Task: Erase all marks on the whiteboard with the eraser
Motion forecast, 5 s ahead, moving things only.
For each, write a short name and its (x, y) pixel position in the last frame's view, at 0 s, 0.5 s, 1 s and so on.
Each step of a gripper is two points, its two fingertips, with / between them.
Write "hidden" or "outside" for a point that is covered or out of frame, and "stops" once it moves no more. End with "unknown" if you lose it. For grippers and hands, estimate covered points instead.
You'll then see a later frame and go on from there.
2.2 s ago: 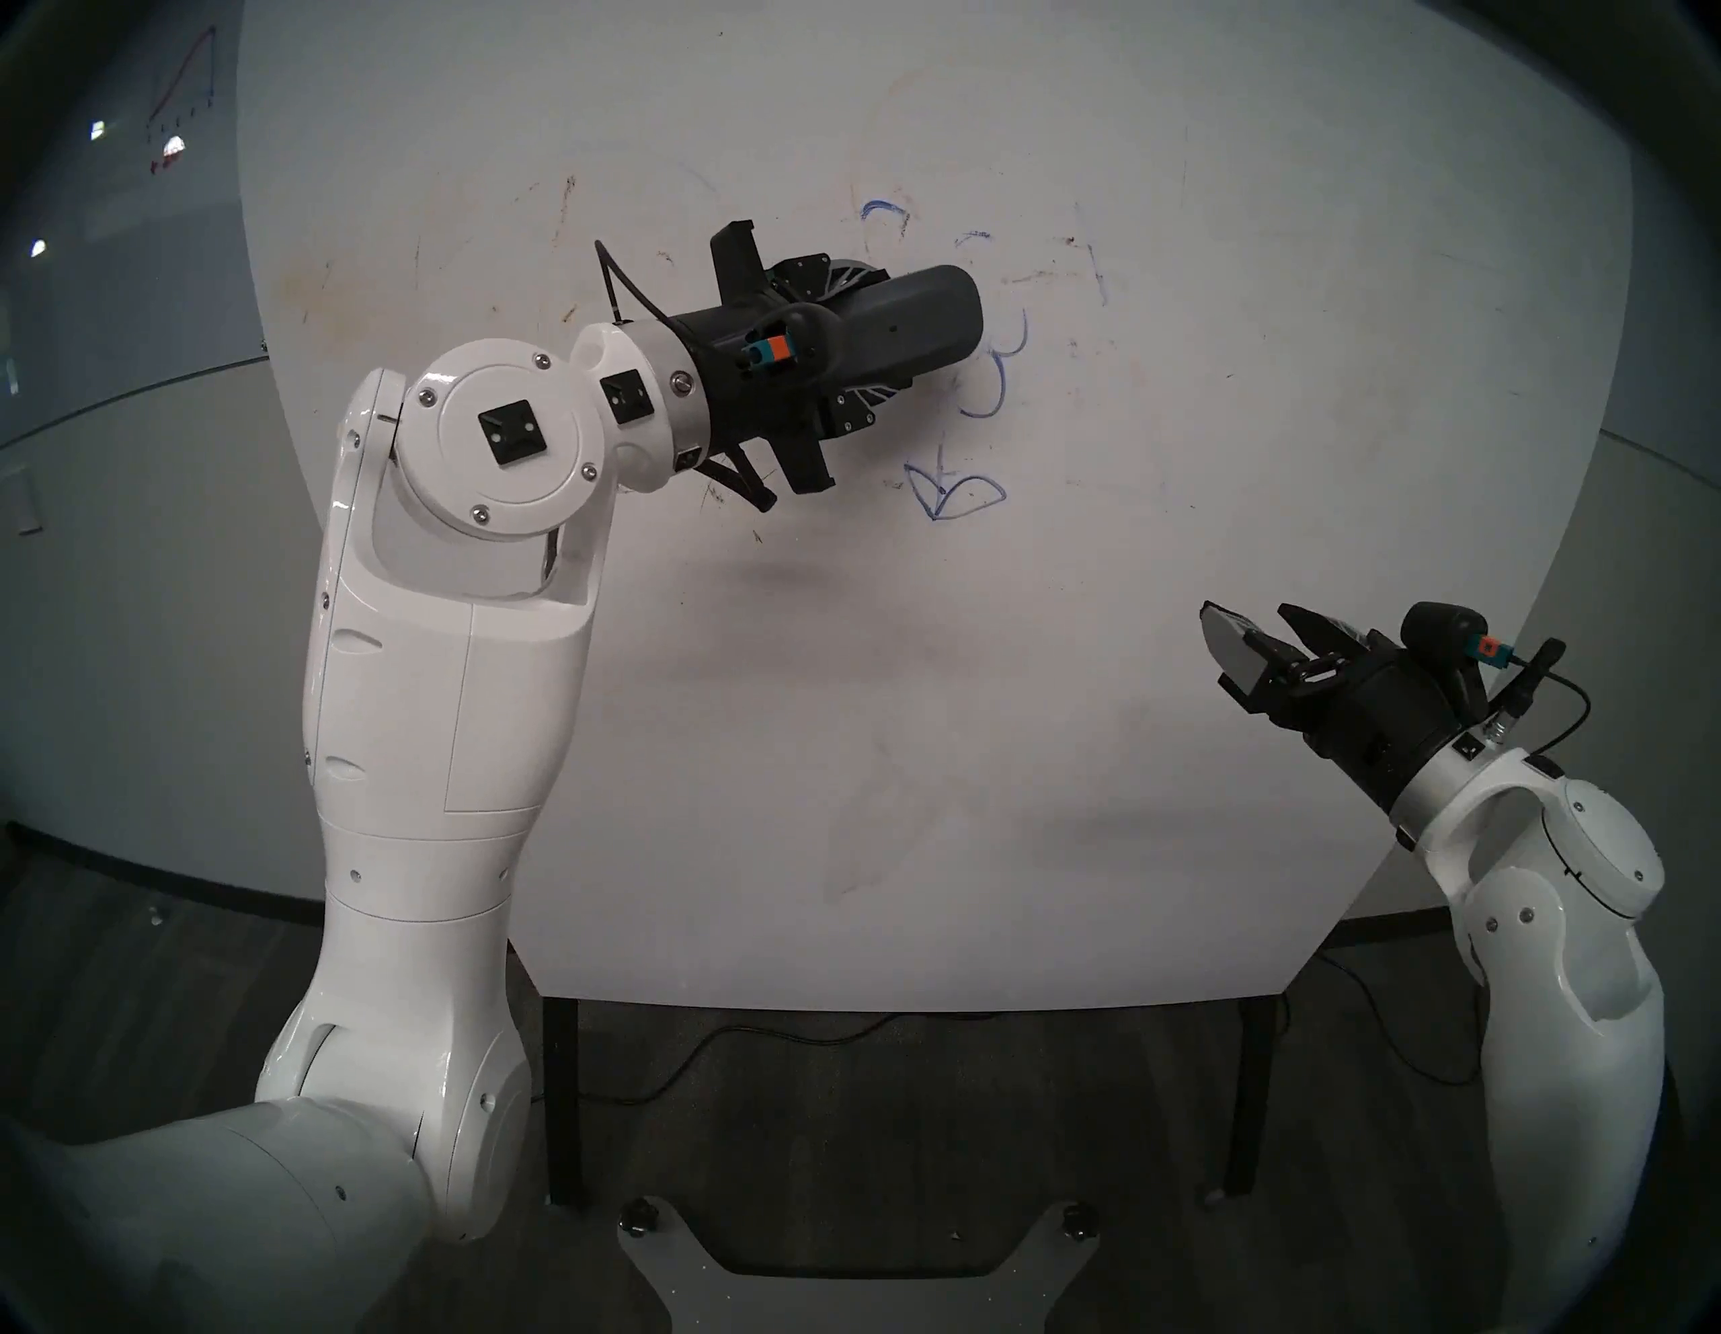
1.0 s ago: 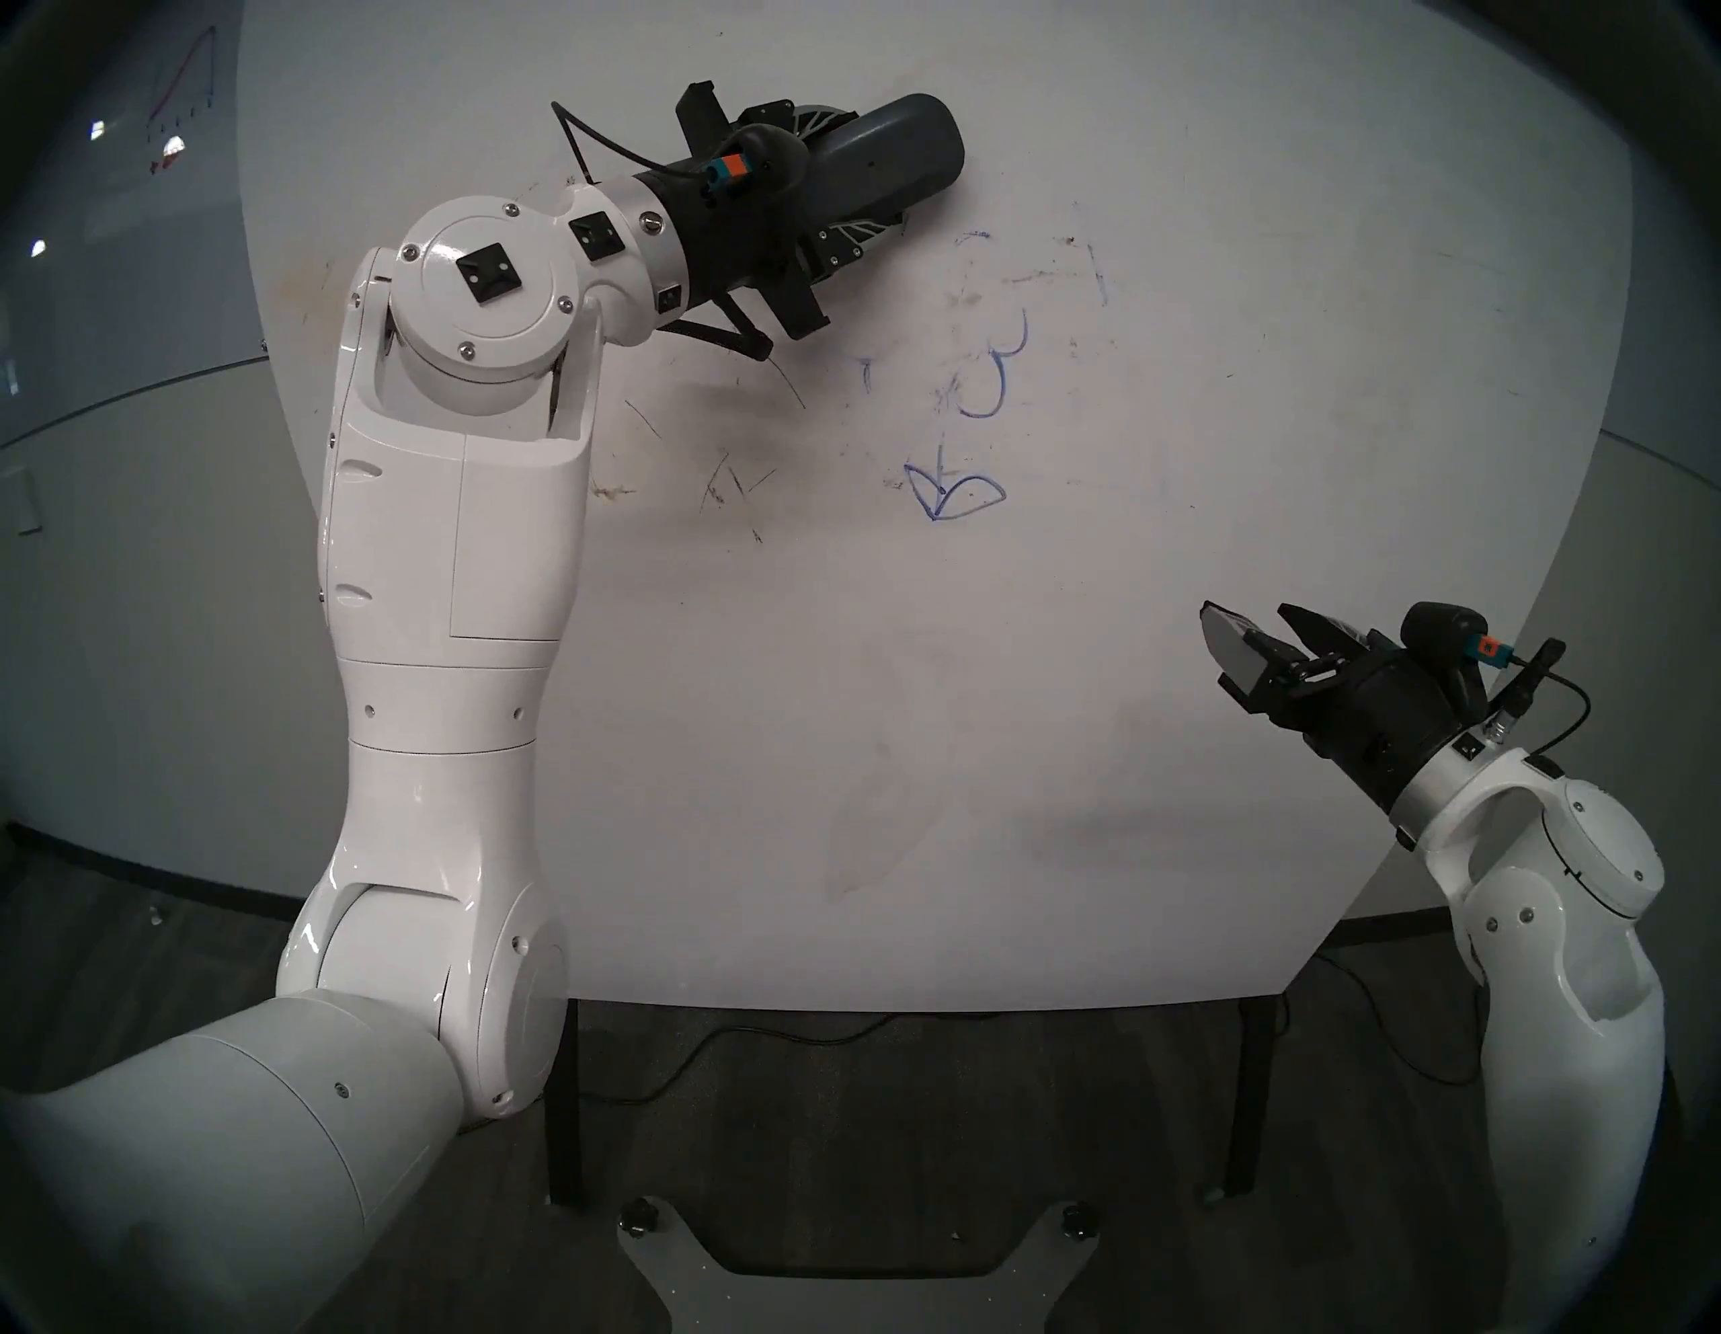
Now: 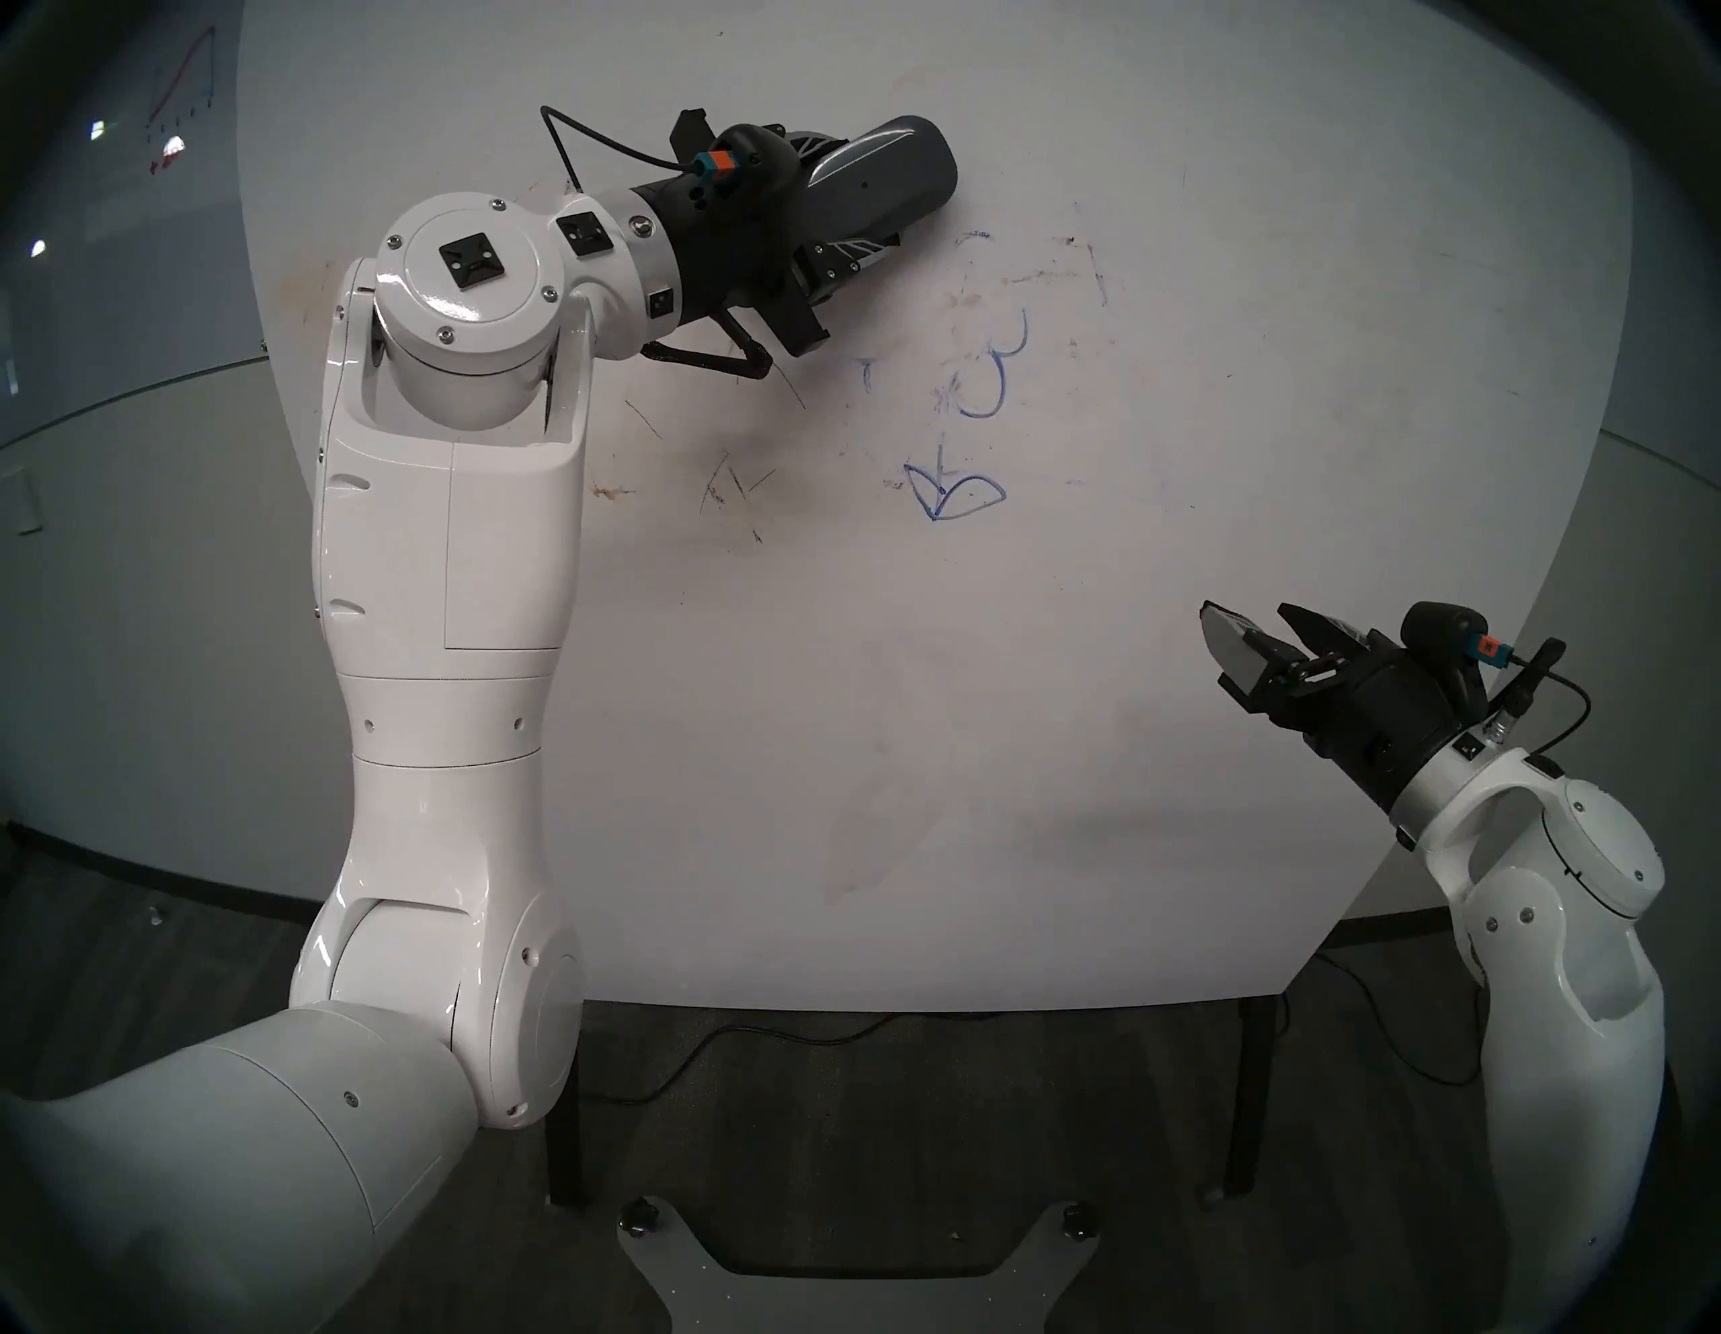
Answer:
dark gray whiteboard eraser: (871, 183) (869, 221) (866, 263) (862, 299) (865, 246) (867, 219) (865, 220) (855, 253) (850, 315) (862, 292) (874, 242)
robot's left gripper: (861, 150)/(895, 213) (856, 194)/(890, 255) (865, 225)/(898, 286) (854, 271)/(888, 329) (854, 219)/(889, 279) (855, 179)/(891, 237) (853, 187)/(890, 242) (843, 229)/(881, 283) (841, 288)/(877, 340) (846, 284)/(881, 336) (861, 218)/(898, 270)

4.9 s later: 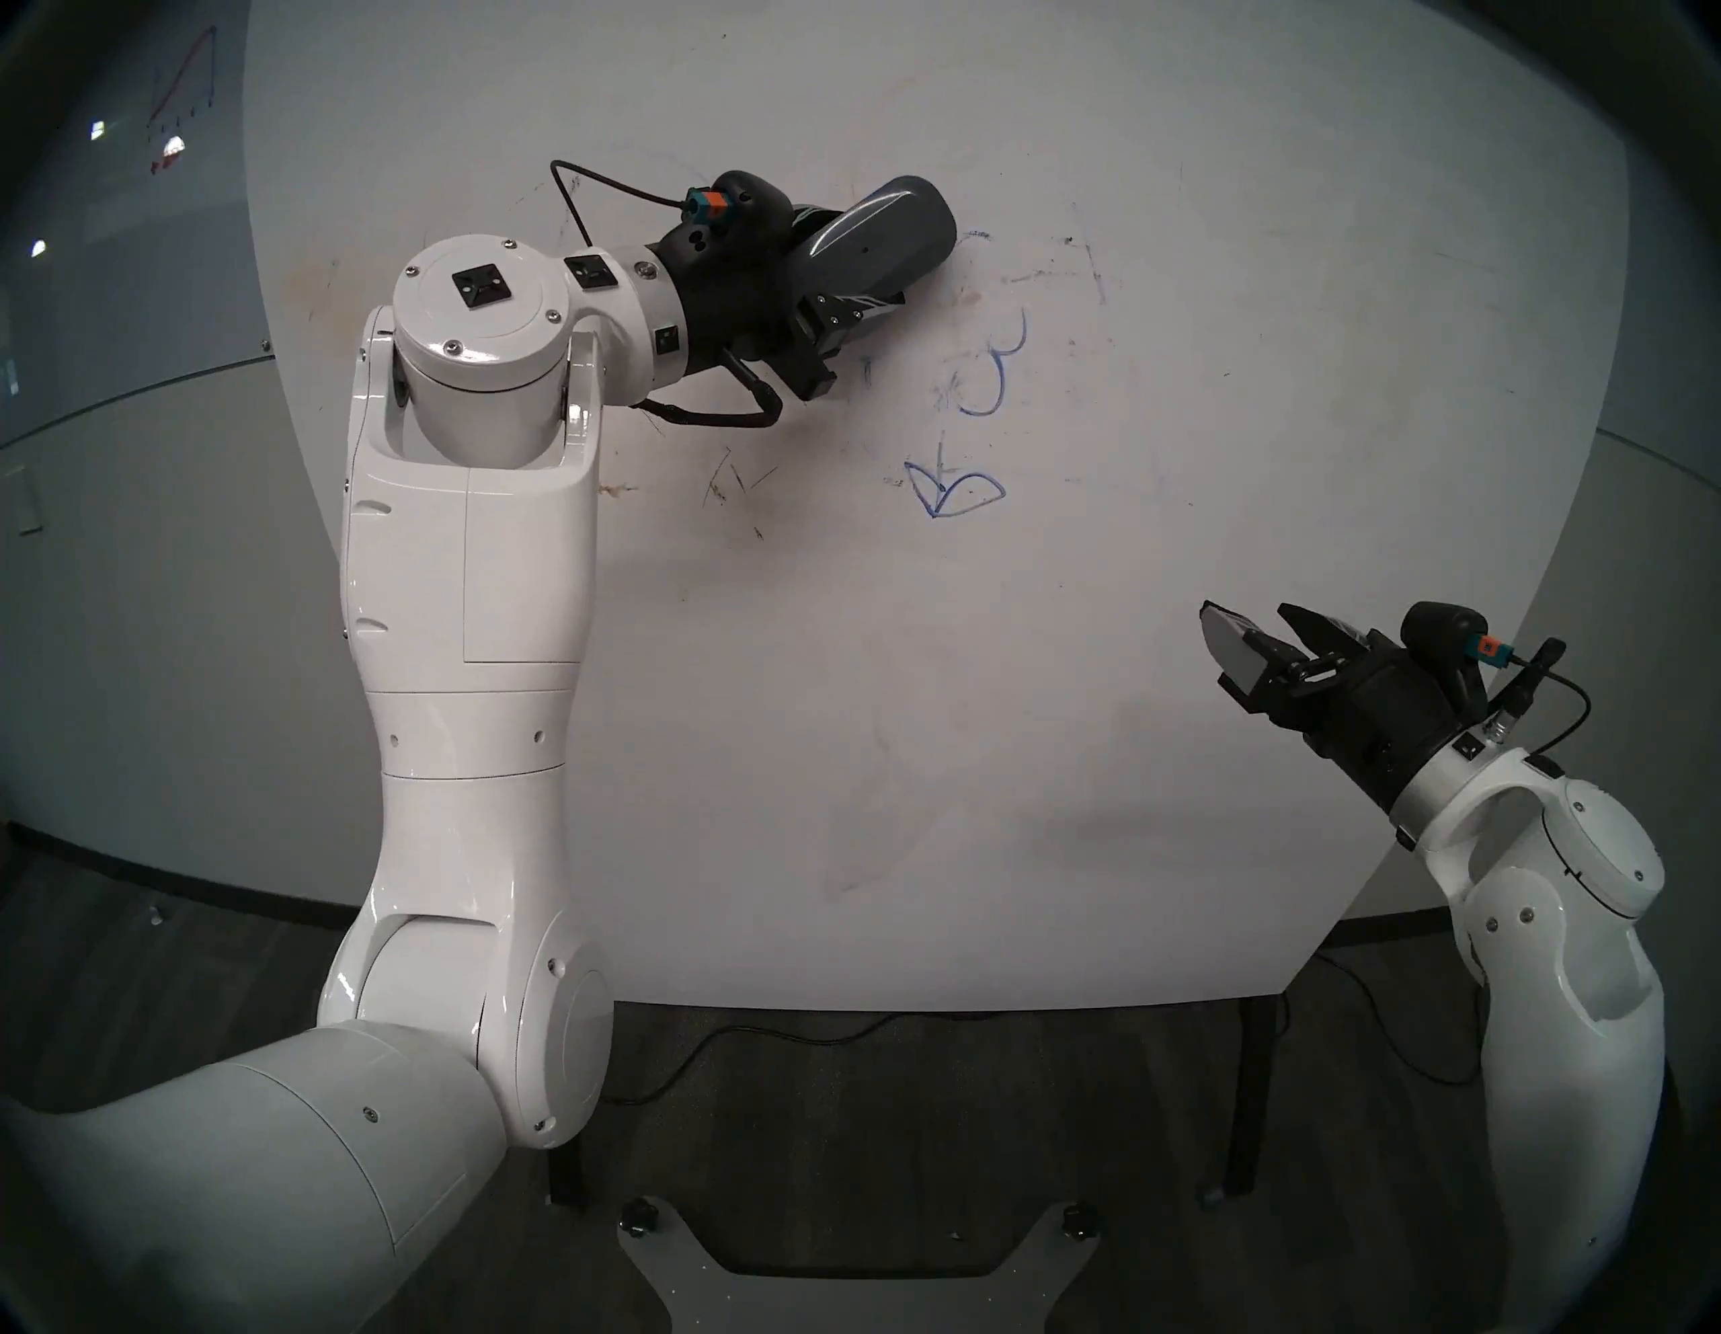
dark gray whiteboard eraser: (874, 247) (877, 218) (888, 216) (957, 239) (991, 284) (997, 301) (992, 292) (987, 277) (979, 255) (984, 242) (949, 218)
robot's left gripper: (860, 227)/(896, 279) (864, 196)/(899, 247) (870, 192)/(904, 243) (947, 220)/(978, 274) (987, 279)/(1015, 330) (989, 282)/(1015, 331) (989, 282)/(1013, 330) (983, 249)/(1013, 315) (968, 207)/(1006, 290) (972, 189)/(1010, 275) (939, 183)/(981, 255)

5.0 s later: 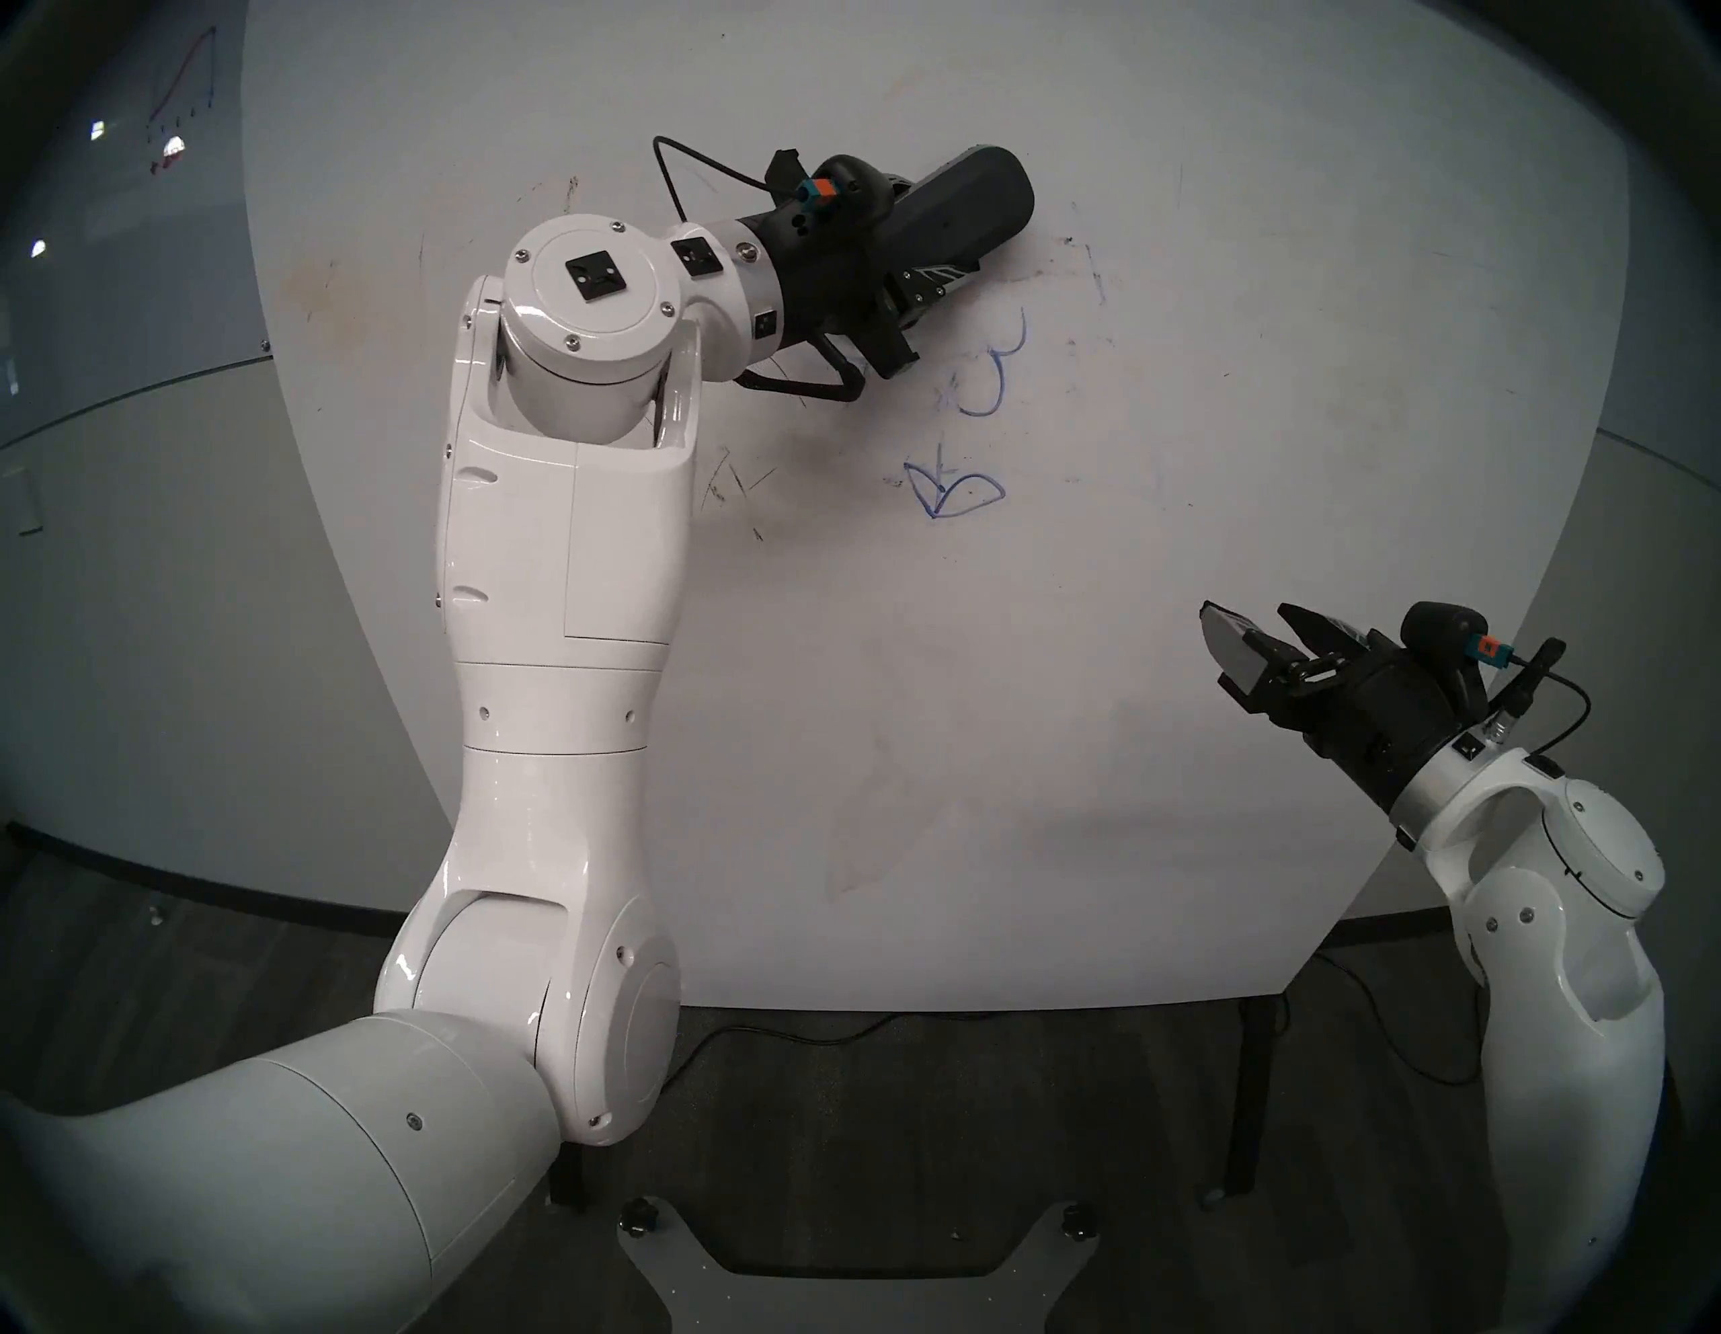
dark gray whiteboard eraser: (949, 218) (885, 274) (878, 338) (872, 402) (866, 465) (847, 514) (814, 544) (792, 555) (803, 556) (842, 559) (904, 584)
robot's left gripper: (939, 183)/(981, 255) (888, 272)/(921, 311) (844, 352)/(877, 386) (871, 389)/(903, 439) (871, 440)/(906, 491) (852, 484)/(893, 529) (823, 519)/(870, 559) (772, 517)/(815, 550) (784, 521)/(822, 555) (855, 536)/(889, 573) (931, 567)/(960, 611)
robot's right gripper: (1278, 611)/(1203, 610) (1278, 611)/(1203, 610) (1278, 611)/(1203, 610) (1278, 611)/(1203, 610) (1278, 611)/(1203, 610) (1278, 611)/(1203, 610) (1278, 611)/(1203, 610) (1242, 606)/(1163, 622) (1203, 569)/(1120, 610) (1151, 567)/(1069, 637) (1141, 546)/(1071, 574)

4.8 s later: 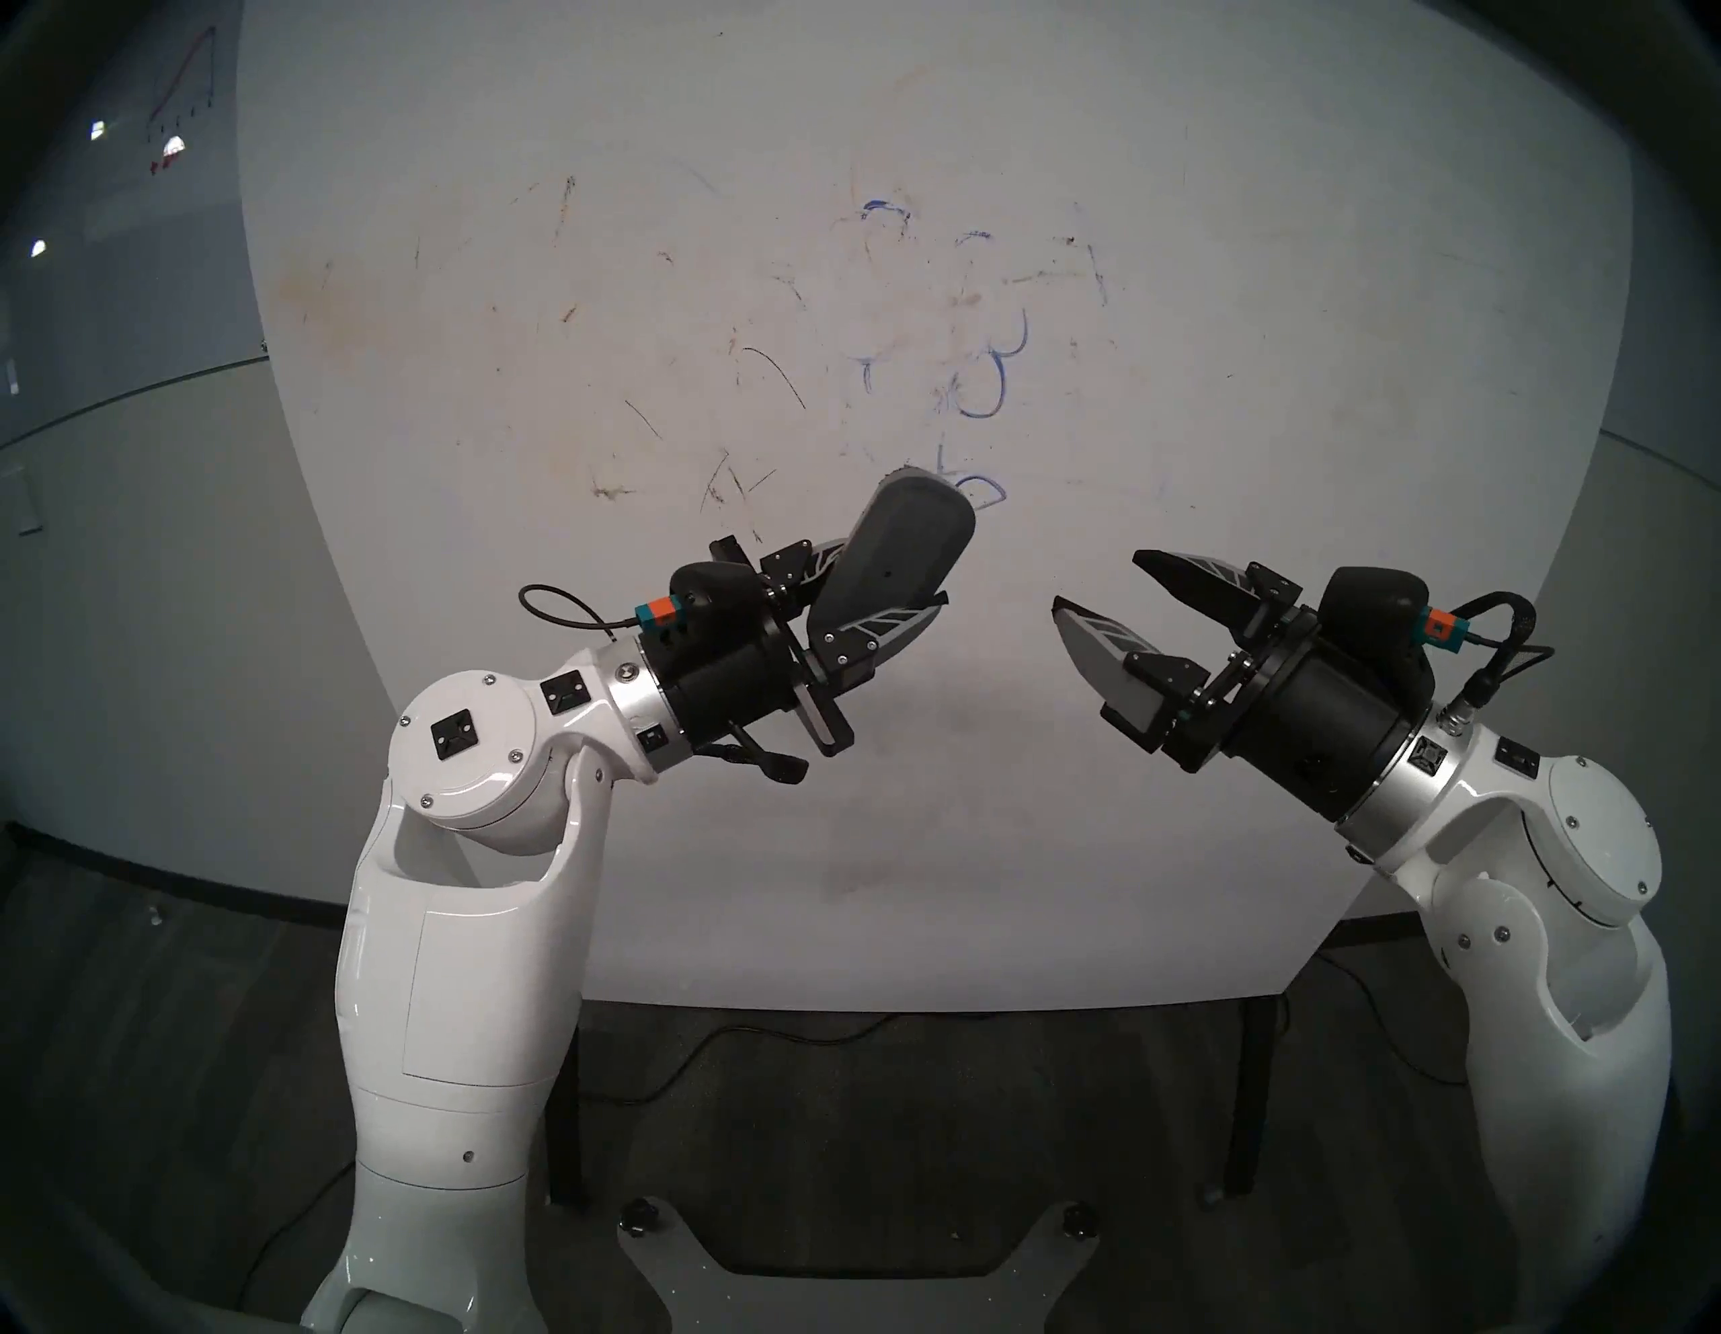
dark gray whiteboard eraser: (890, 562) (925, 616) (944, 585) (981, 566) (1006, 560) (1015, 557) (1019, 552) (1030, 558) (1036, 560) (1043, 555) (1049, 538)
robot's left gripper: (909, 544)/(939, 585) (950, 601)/(974, 646) (954, 578)/(976, 618) (1008, 562)/(1028, 595) (1040, 562)/(1060, 594) (1048, 558)/(1066, 588) (1045, 555)/(1062, 584) (1068, 564)/(1085, 594) (1070, 566)/(1085, 595) (1072, 560)/(1088, 587) (1048, 534)/(1076, 570)
robot's right gripper: (1136, 562)/(1058, 609) (1150, 524)/(1090, 533) (1135, 533)/(1081, 536) (1107, 537)/(1054, 549) (1095, 518)/(1046, 532) (1081, 508)/(1032, 520) (1081, 521)/(1032, 537) (1057, 510)/(1007, 529) (1045, 497)/(1017, 507) (1050, 494)/(1031, 499) (1071, 492)/(1055, 496)

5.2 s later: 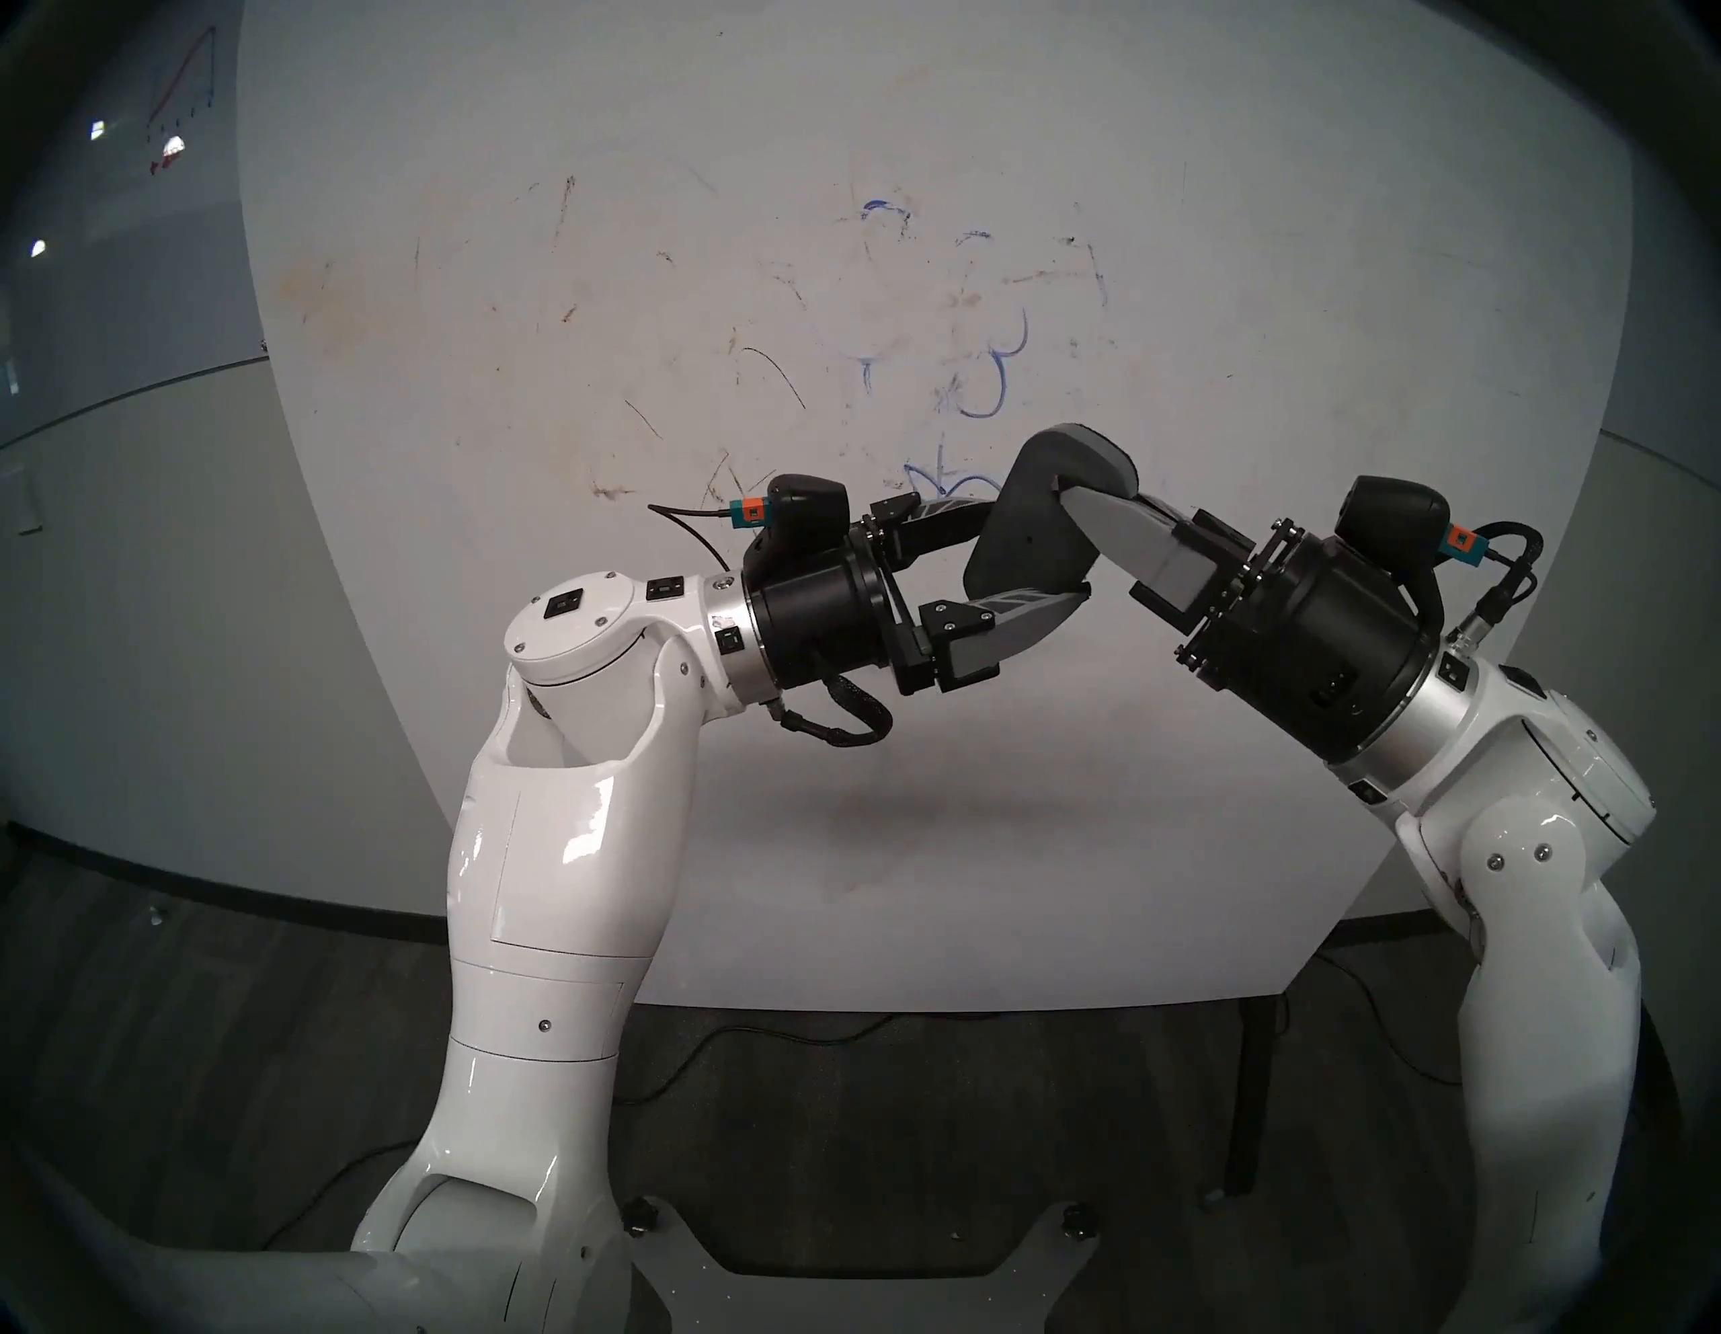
dark gray whiteboard eraser: (1049, 524) (1057, 516) (1084, 506) (1094, 492) (1100, 479) (1098, 467) (1092, 461) (1092, 453) (1085, 449) (1055, 431) (1004, 424)
robot's left gripper: (1030, 516)/(1074, 568) (1031, 477)/(1097, 571) (1030, 481)/(1102, 593) (1003, 467)/(1089, 564) (1030, 468)/(1126, 554) (1034, 469)/(1129, 548) (1019, 462)/(1115, 535) (1042, 471)/(1110, 521) (1035, 472)/(1090, 512) (1011, 463)/(1068, 501) (949, 454)/(1003, 496)
robot's right gripper: (1076, 492)/(1064, 495) (1087, 474)/(1077, 475) (1114, 455)/(1101, 455) (1123, 447)/(1107, 448) (1124, 431)/(1106, 435) (1122, 422)/(1103, 428) (1116, 417)/(1096, 423) (1119, 412)/(1099, 418) (1107, 415)/(1088, 421) (1108, 421)/(1069, 434) (1170, 416)/(1073, 444)

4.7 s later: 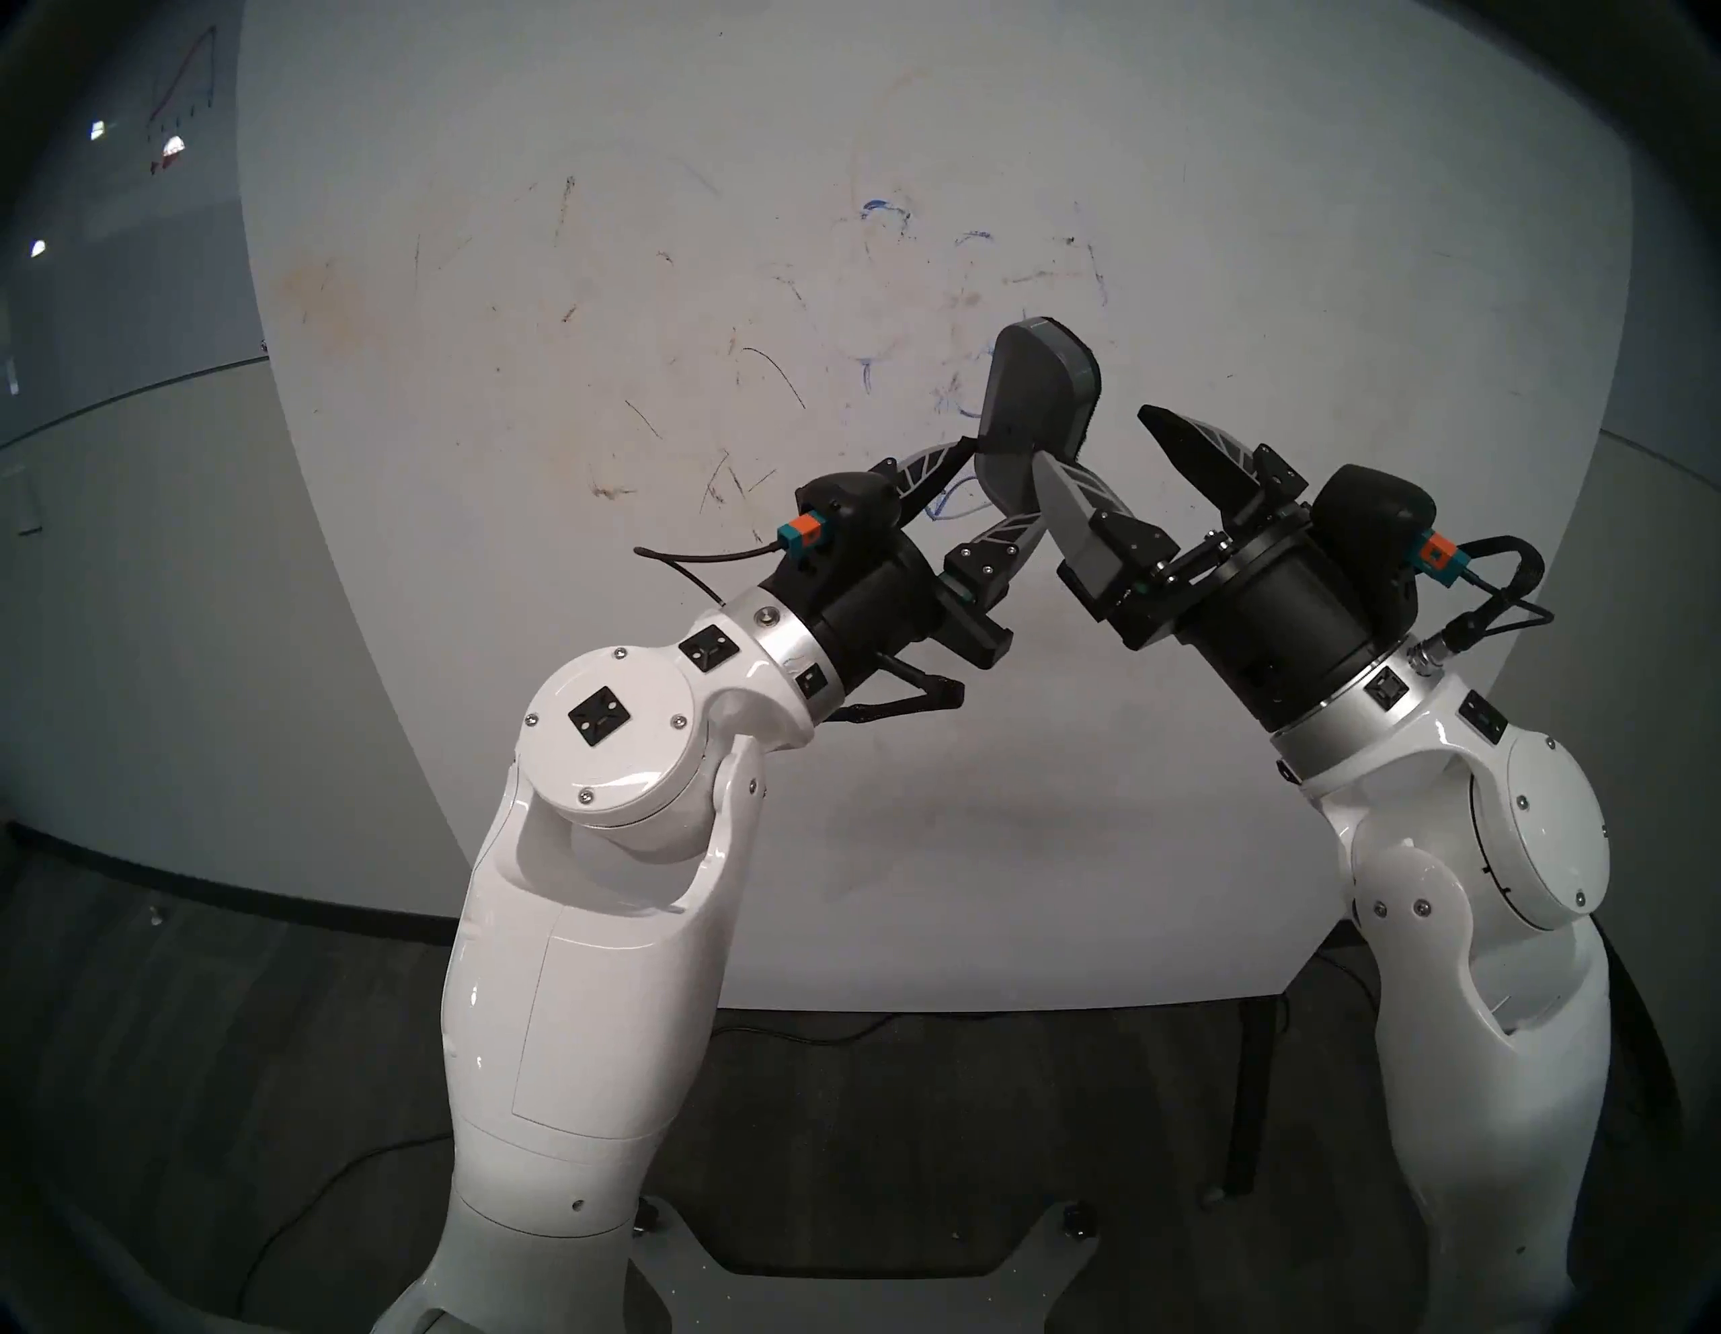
dark gray whiteboard eraser: (1038, 420) (981, 427) (935, 430) (948, 401) (974, 375) (990, 367) (1000, 364) (1010, 362) (1003, 379) (976, 422) (957, 471)
robot's left gripper: (994, 449)/(1052, 487) (915, 448)/(966, 491) (887, 443)/(929, 491) (892, 392)/(924, 449) (923, 352)/(948, 411) (959, 320)/(977, 381) (982, 301)/(993, 364) (981, 310)/(991, 373) (955, 343)/(967, 404) (930, 388)/(943, 447) (912, 436)/(926, 492)
robot's right gripper: (1141, 416)/(1043, 448) (1209, 408)/(1114, 428) (1314, 422)/(1240, 413) (1332, 442)/(1264, 430) (1352, 442)/(1286, 432) (1367, 435)/(1303, 425) (1372, 434)/(1309, 424) (1371, 434)/(1309, 424) (1374, 431)/(1312, 422) (1396, 425)/(1334, 415) (1408, 420)/(1346, 408)

